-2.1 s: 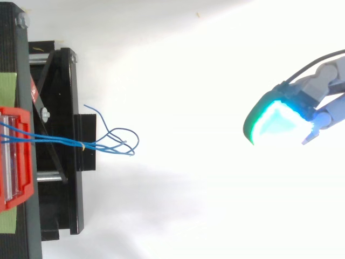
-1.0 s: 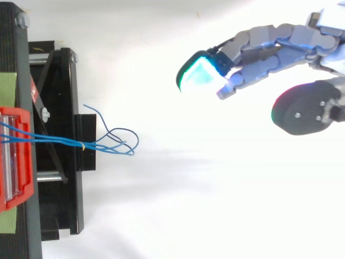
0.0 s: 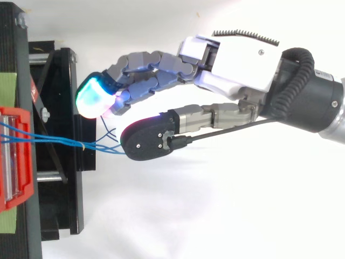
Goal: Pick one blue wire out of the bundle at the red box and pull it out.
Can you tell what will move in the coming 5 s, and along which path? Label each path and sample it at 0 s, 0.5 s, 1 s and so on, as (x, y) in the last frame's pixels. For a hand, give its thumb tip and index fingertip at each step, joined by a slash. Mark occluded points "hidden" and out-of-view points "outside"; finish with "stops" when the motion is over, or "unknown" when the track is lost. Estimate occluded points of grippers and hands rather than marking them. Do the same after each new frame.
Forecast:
robot hand with glowing fingertips: (121, 140)/(87, 112) (114, 153)/(83, 124) (107, 165)/(79, 135) (98, 172)/(74, 144) (87, 166)/(71, 141) (86, 174)/(69, 146) (84, 180)/(66, 147) (81, 177)/(63, 146) (80, 175)/(63, 145) (83, 176)/(67, 149) (82, 178)/(70, 158)

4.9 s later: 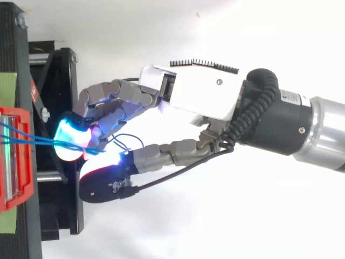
blue wire: (82, 148) (84, 153) (85, 152) (86, 151) (86, 156) (86, 158) (87, 156) (87, 155) (88, 154) stops
blue wire: (78, 148) (80, 154) (81, 153) (82, 153) (82, 159) (83, 159) (84, 160) (84, 159) (84, 160) (86, 160) (86, 162)
blue wire: (80, 150) (81, 156) (82, 159) (83, 161) (83, 167) (83, 170) (84, 170) (84, 170) (85, 170) stops
robot hand with glowing fingertips: (82, 179)/(68, 156) (81, 175)/(74, 165) (85, 175)/(80, 167) (88, 174)/(86, 168) (82, 181)/(79, 173) (82, 185)/(78, 174) (82, 188)/(79, 175) (81, 193)/(80, 175) (85, 199)/(81, 176) (91, 204)/(83, 177) (88, 205)/(82, 178)

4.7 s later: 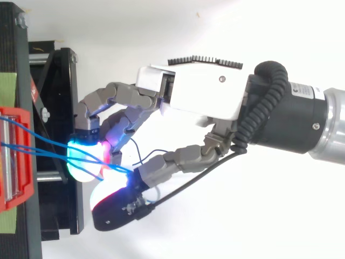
blue wire: (86, 161) (87, 162) (87, 164) (87, 166) (86, 167) (86, 165) (87, 167) stops
blue wire: (86, 171) (86, 173) (85, 175) (85, 177) (84, 178) (83, 177) (86, 178) (87, 175) (86, 175) (86, 179) (86, 174)
robot hand with glowing fingertips: (94, 207)/(84, 177) (85, 203)/(81, 179) (76, 200)/(79, 181) (73, 196)/(80, 183) (77, 201)/(83, 184) (75, 198)/(84, 183) (84, 209)/(90, 186) (79, 210)/(96, 186) (79, 208)/(96, 187) (83, 212)/(93, 189) (71, 187)/(92, 187)

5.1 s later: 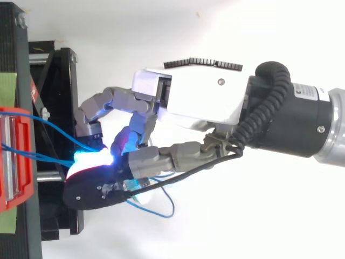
blue wire: (94, 150) (95, 152) (95, 149) (96, 148) (96, 142) (98, 142) (100, 139) (101, 126) (103, 112) (104, 86) (105, 52)
blue wire: (88, 166) (90, 169) (90, 165) (89, 161) (89, 156) (91, 157) (92, 155) (93, 142) (94, 126) (95, 96) (96, 59)
blue wire: (86, 172) (85, 182) (84, 180) (82, 178) (83, 170) (85, 167) (85, 163) (81, 161) (79, 159) (78, 156) (78, 145)
robot hand with glowing fingertips: (67, 181)/(92, 187) (80, 205)/(96, 190) (73, 195)/(93, 187) (74, 189)/(91, 182) (70, 187)/(93, 177) (86, 186)/(101, 175) (100, 182)/(108, 169) (103, 165)/(112, 153) (105, 146)/(116, 134) (105, 110)/(117, 98) (109, 64)/(125, 50)

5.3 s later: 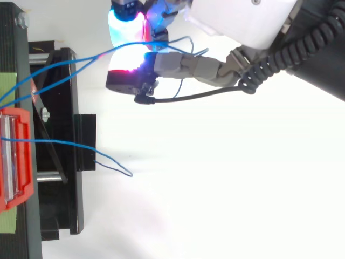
blue wire: (105, 52) (105, 82) (106, 93) (105, 104) (104, 109) (105, 107) (105, 108) (105, 108) (108, 106) (115, 105) (117, 102)
blue wire: (96, 59) (96, 89) (96, 100) (93, 111) (90, 118) (87, 125) (83, 129) (77, 134) (77, 135) (77, 139) (76, 138)
robot hand with glowing fingertips: (110, 65)/(127, 51) (108, 101)/(123, 88) (110, 114)/(126, 102) (102, 127)/(120, 114) (91, 126)/(118, 118) (89, 124)/(117, 115) (94, 129)/(116, 118) (96, 125)/(116, 118) (102, 122)/(122, 118) (122, 123)/(141, 118) (140, 122)/(159, 119)

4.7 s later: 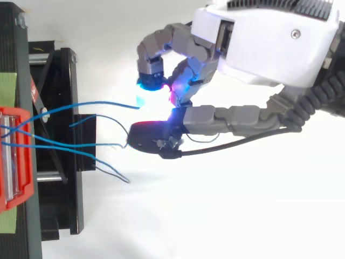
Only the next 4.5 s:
blue wire: (118, 104) (117, 100) (117, 101) (115, 100) (113, 99) (107, 99) stops
blue wire: (77, 141) (75, 135) stops
blue wire: (77, 153) (78, 141) stops
robot hand with glowing fingertips: (132, 123)/(151, 118) (146, 122)/(164, 120) (149, 119)/(167, 119) (148, 118)/(165, 120) (143, 120)/(160, 121) (131, 122)/(146, 123) (127, 123)/(142, 123) stops

